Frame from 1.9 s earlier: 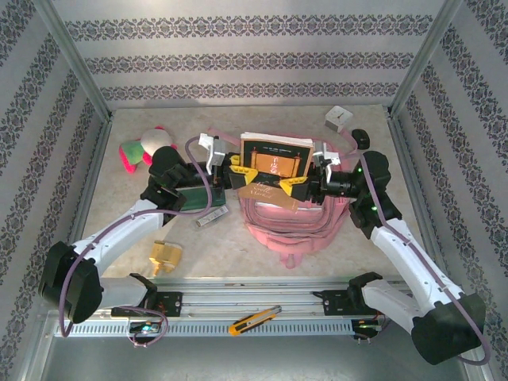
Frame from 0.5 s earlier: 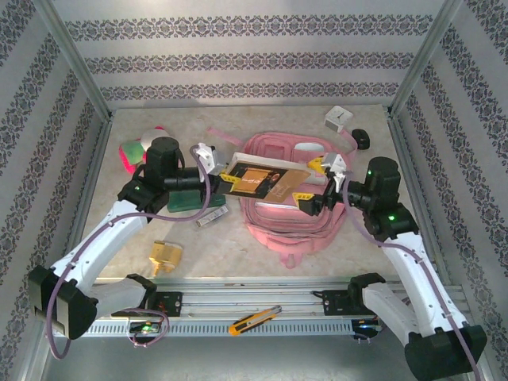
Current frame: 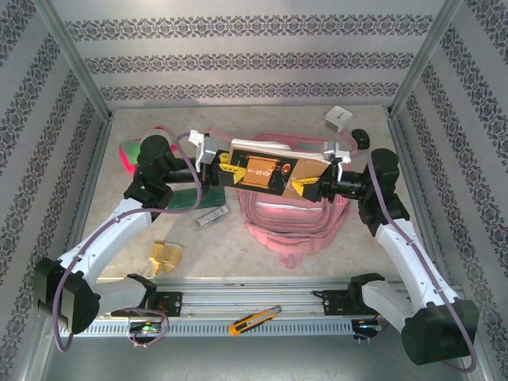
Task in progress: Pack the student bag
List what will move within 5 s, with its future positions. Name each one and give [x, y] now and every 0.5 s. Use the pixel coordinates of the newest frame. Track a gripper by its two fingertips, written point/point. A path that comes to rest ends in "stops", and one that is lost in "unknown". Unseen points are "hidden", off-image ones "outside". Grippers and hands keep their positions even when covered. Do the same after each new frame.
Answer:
brown and black book: [276, 170] [321, 157] [348, 163] [360, 178] [355, 175] [337, 167] [332, 155] [338, 150] [312, 159] [286, 169] hidden
pink backpack: [294, 194] [294, 194] [294, 194] [293, 194] [291, 193] [278, 191] [267, 188] [268, 184] [268, 180] [268, 176] [268, 174]
dark green pencil case: [196, 198] [196, 198] hidden hidden hidden hidden [179, 205] stops
small clear plastic case: [212, 216] [212, 216] [212, 216] [212, 216] [212, 216] [207, 219] [202, 221] stops
robot's left gripper: [246, 166]/[246, 169] [242, 148]/[252, 171] [262, 191]/[261, 216] [267, 196]/[261, 220] [270, 200]/[263, 222] [260, 215]/[260, 215] [253, 205]/[253, 205] [248, 175]/[248, 175] [253, 162]/[253, 162] [254, 156]/[254, 156] [254, 155]/[254, 155]
robot's right gripper: [292, 183]/[294, 171] [321, 166]/[322, 165] [363, 191]/[364, 193] [361, 191]/[362, 193] [355, 189]/[356, 191] [339, 179]/[340, 180] [336, 158]/[338, 160] [357, 188]/[358, 189] [319, 207]/[319, 209] [286, 187]/[287, 188] [266, 167]/[267, 169]

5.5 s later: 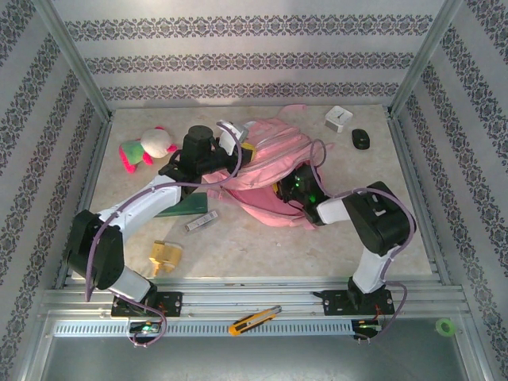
pink backpack: [267, 173] [267, 173] [266, 172] [266, 172] [264, 168] [262, 167] [261, 167] [260, 167] [258, 168] [256, 168] [254, 164]
robot's left gripper: [254, 149]/[254, 149] [255, 149]/[255, 149] [253, 146]/[253, 146] [253, 146]/[253, 146] [253, 144]/[253, 144] [252, 143]/[252, 143] [252, 143]/[252, 143] [249, 143]/[249, 143] [243, 139]/[243, 139] stops
robot's right gripper: [270, 169]/[272, 180] [273, 159]/[274, 169] [272, 163]/[276, 175] [255, 179]/[261, 192] [259, 149]/[262, 161] [269, 151]/[275, 160] [274, 166]/[275, 167] [273, 170]/[273, 170] [276, 188]/[283, 197] [283, 184]/[289, 193] [263, 177]/[265, 180]

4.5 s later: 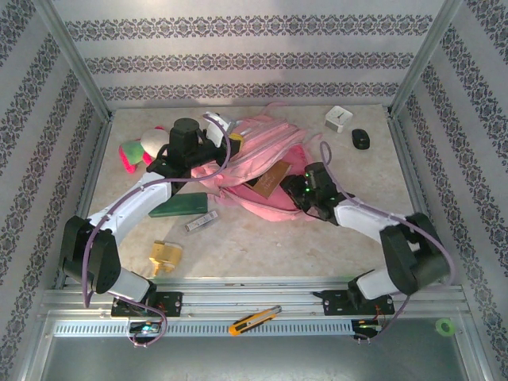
pink backpack: [256, 168] [254, 164] [249, 163] [246, 164] [244, 161] [241, 154] [240, 151] [240, 153] [241, 154] [242, 153] [250, 156]
robot's left gripper: [241, 139]/[241, 139] [243, 141]/[243, 141] [239, 141]/[240, 141] [218, 146]/[232, 153] [185, 174]/[201, 174] [181, 180]/[197, 178] [199, 190]/[210, 190] [214, 182]/[224, 184] [223, 177]/[223, 177] [225, 176]/[232, 180] [194, 180]/[207, 178]
robot's right gripper: [283, 184]/[289, 193] [263, 177]/[265, 181] [266, 168]/[271, 176] [296, 173]/[309, 182] [257, 219]/[261, 202] [266, 200]/[266, 200] [266, 167]/[266, 167] [263, 175]/[263, 175] [260, 175]/[260, 175] stops

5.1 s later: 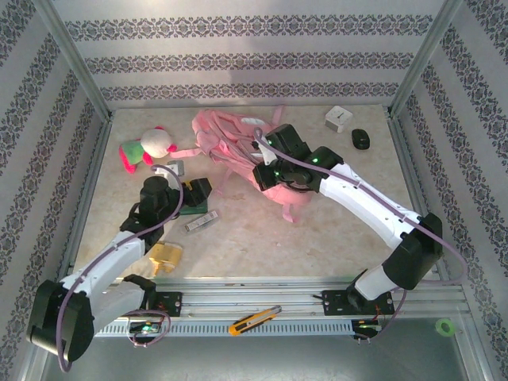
pink backpack: [252, 157] [255, 160] [255, 160] [255, 160] [255, 161] [255, 162] [263, 165] [266, 171] [271, 175] stops
robot's left gripper: [197, 182]/[209, 180] [207, 175]/[220, 178] [211, 161]/[224, 165] [219, 162]/[219, 162] [233, 171]/[233, 171] [241, 185]/[241, 185] [230, 169]/[240, 195] [246, 171]/[246, 200] [255, 193]/[255, 194] [257, 192]/[257, 193] [261, 187]/[261, 187]
robot's right gripper: [257, 174]/[257, 174] [256, 176]/[256, 176] [255, 179]/[255, 179] [254, 179]/[254, 179] [257, 176]/[257, 176] [252, 183]/[252, 183] [273, 194]/[273, 194] [280, 206]/[280, 206] [285, 203]/[288, 189] [287, 215]/[297, 212] [274, 205]/[288, 207]

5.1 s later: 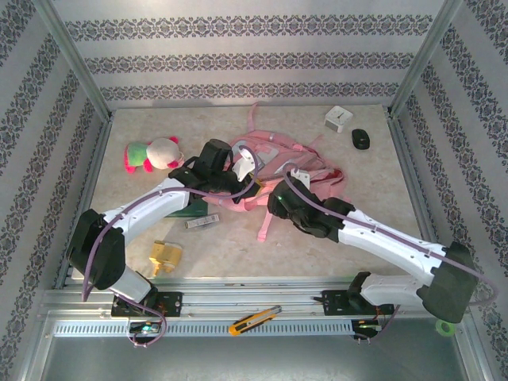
pink backpack: [273, 172] [270, 173] [266, 173] [262, 174] [261, 174] [258, 174] [255, 174] [251, 174] [247, 177] stops
dark green pencil case: [179, 206] [178, 207] [176, 207] [175, 207] [174, 208] [173, 210] [172, 211] [172, 211] [171, 212] stops
robot's left gripper: [261, 187]/[261, 187] [262, 186]/[262, 186] [259, 184]/[259, 184] [244, 187]/[245, 188] [247, 189]/[247, 189] [249, 187]/[249, 187] [249, 185]/[249, 185] [249, 186]/[249, 186] [244, 195]/[245, 195] [249, 203]/[252, 219] [262, 195]/[264, 224]
robot's right gripper: [274, 199]/[288, 201] [284, 192]/[284, 192] [289, 191]/[289, 191] [307, 196]/[307, 196] [277, 214]/[289, 212] [265, 196]/[281, 197] [281, 190]/[281, 190] [284, 192]/[284, 192] [280, 208]/[280, 208] [278, 224]/[278, 224] [278, 223]/[278, 223]

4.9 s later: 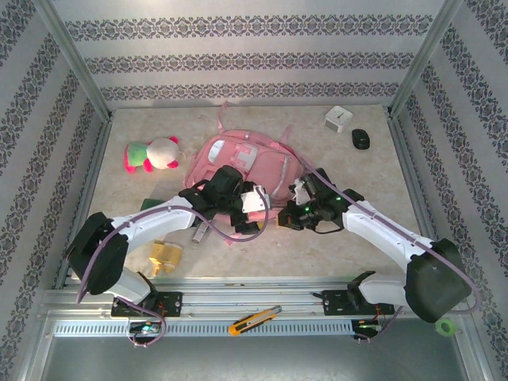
pink backpack: [246, 177] [246, 175] [247, 175] [249, 177] [253, 179] [256, 182] stops
robot's left gripper: [260, 197]/[263, 225] [265, 184]/[269, 215] [272, 193]/[272, 221] [276, 206]/[276, 209] [281, 204]/[282, 208] [280, 201]/[281, 204] [279, 199]/[280, 202] [278, 199]/[279, 202] [275, 195]/[276, 198] stops
robot's right gripper: [277, 224]/[277, 224] [278, 221]/[278, 221] [277, 219]/[277, 219] [279, 218]/[279, 218] [282, 212]/[284, 214] [280, 206]/[287, 209] [286, 209]/[296, 202] [283, 211]/[291, 200] [278, 200]/[283, 195] [275, 198]/[278, 194] [277, 197]/[277, 197]

